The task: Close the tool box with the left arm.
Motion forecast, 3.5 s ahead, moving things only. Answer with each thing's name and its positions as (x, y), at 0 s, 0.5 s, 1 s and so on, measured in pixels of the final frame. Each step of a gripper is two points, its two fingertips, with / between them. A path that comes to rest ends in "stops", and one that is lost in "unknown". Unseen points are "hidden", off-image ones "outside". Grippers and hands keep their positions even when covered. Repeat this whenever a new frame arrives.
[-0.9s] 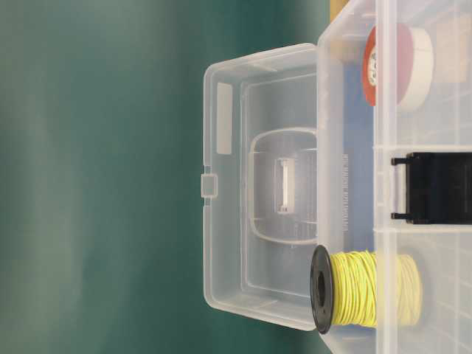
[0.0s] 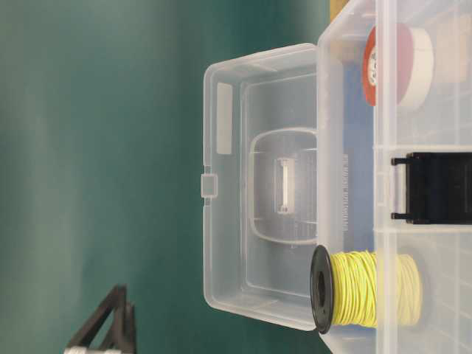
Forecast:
translucent tool box lid: (263, 187) (263, 187) (262, 186) (253, 186) (235, 187) (264, 185) (293, 184) (321, 183)
black robot gripper: (122, 285)/(131, 304) (182, 241)/(180, 253) (221, 216)/(213, 224) (206, 219)/(200, 228) (157, 224)/(157, 237) outside outside outside

